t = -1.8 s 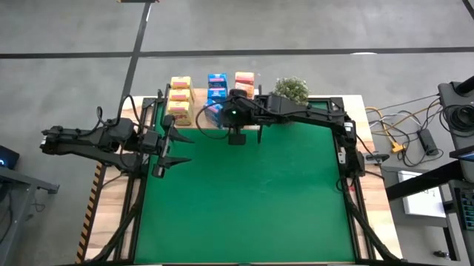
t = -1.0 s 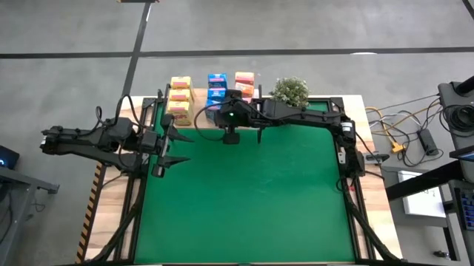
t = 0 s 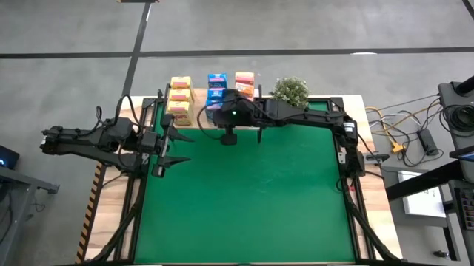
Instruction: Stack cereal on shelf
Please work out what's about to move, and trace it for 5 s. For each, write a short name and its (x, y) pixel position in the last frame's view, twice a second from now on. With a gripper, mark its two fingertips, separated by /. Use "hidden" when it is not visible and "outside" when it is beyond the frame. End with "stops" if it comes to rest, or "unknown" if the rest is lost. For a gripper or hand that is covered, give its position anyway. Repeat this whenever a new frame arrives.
robot's left gripper: (193, 142)/(190, 158) (193, 142)/(190, 158) (193, 142)/(190, 158) (193, 142)/(190, 158) (193, 142)/(190, 158) (193, 142)/(190, 158) (180, 144)/(177, 159) (173, 142)/(171, 157) stops
robot's right gripper: (214, 117)/(214, 117) (208, 103)/(208, 103) (214, 104)/(214, 104) (214, 105)/(214, 104) (214, 105)/(214, 105) (213, 104)/(213, 103) (221, 136)/(221, 136) (244, 151)/(244, 151) (268, 154)/(268, 154) (283, 157)/(283, 157) (286, 135)/(286, 135)

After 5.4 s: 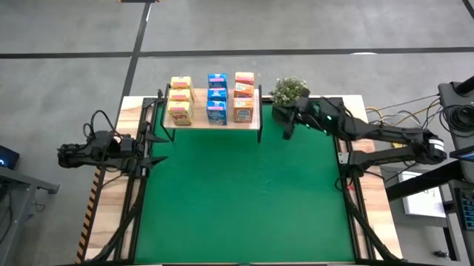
robot's right gripper: (273, 107)/(273, 107) (257, 92)/(257, 92) (254, 88)/(254, 88) (254, 87)/(254, 87) (255, 86)/(255, 86) (250, 90)/(250, 90) (248, 92)/(248, 92) (250, 91)/(250, 91) (251, 90)/(251, 90) (252, 86)/(252, 86) (247, 87)/(247, 87)

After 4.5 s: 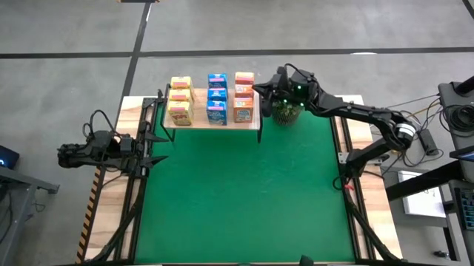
robot's right gripper: (252, 86)/(252, 86) (247, 87)/(247, 87) (265, 107)/(265, 107) (294, 124)/(294, 124) (315, 134)/(315, 134) (303, 144)/(303, 144) (298, 150)/(298, 150) stops

